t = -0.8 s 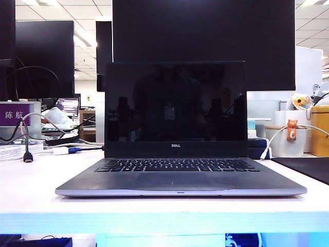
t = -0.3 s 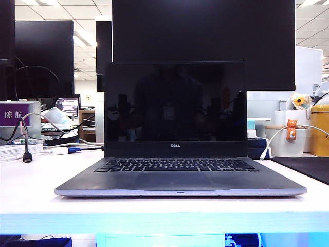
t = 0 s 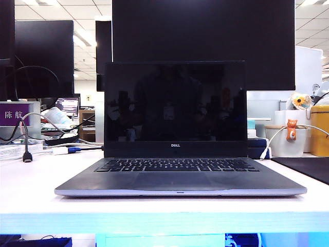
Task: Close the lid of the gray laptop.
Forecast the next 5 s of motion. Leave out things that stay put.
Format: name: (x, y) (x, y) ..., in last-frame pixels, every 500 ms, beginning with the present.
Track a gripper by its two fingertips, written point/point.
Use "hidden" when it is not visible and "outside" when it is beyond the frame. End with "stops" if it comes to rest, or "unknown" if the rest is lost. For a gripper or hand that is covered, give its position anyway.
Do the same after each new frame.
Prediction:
robot's left gripper: outside outside outside (82, 6)/(82, 6) (121, 46)/(121, 46) (135, 52)/(135, 52) (139, 71)/(139, 71) (133, 90)/(133, 90) (134, 56)/(134, 56) (136, 54)/(136, 54) (142, 71)/(142, 71)
robot's right gripper: outside outside outside (290, 4)/(290, 4) (285, 22)/(285, 22) (264, 12)/(264, 12) outside outside outside outside (260, 2)/(260, 2)

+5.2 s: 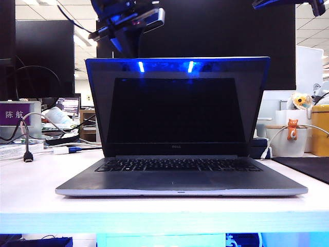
gray laptop: (179, 128) (180, 129) (180, 146) (181, 170) (181, 174) stops
robot's left gripper: (143, 77)/(143, 77) (146, 74)/(146, 74) (138, 110)/(138, 110) (112, 148)/(112, 148) (99, 157)/(99, 157) (66, 19)/(66, 19) outside outside outside outside outside
robot's right gripper: (260, 4)/(260, 4) (262, 5)/(262, 5) (262, 6)/(262, 6) (263, 7)/(263, 7) (265, 9)/(265, 9) (263, 4)/(263, 4) outside outside outside outside outside

